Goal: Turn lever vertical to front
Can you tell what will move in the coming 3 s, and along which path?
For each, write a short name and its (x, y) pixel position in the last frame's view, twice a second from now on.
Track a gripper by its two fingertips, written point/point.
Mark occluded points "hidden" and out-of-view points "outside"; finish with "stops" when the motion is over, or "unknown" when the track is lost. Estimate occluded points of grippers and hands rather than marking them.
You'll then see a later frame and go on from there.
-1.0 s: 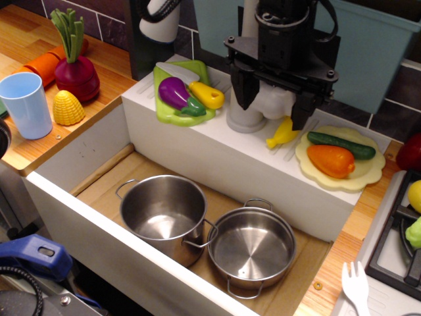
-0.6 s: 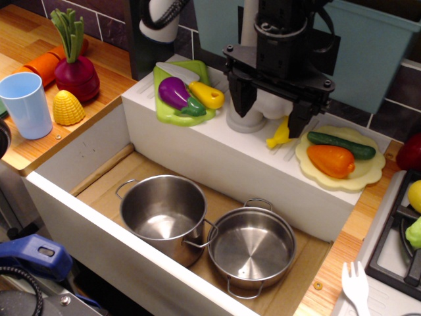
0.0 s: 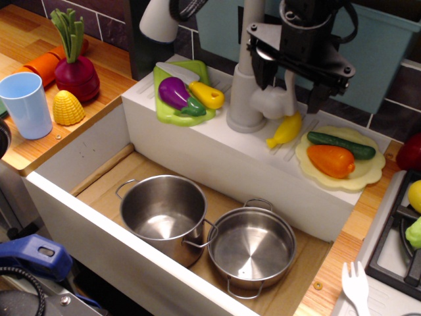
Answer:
gray faucet lever: (285, 94) (285, 94) (285, 94) (284, 95) (279, 101) (274, 108) (272, 114)
black robot gripper: (263, 90)/(312, 113) (272, 79)/(318, 99) (279, 78)/(311, 92) (278, 80)/(298, 88) (268, 97)/(285, 103) (260, 118)/(277, 122) (257, 130)/(274, 134)

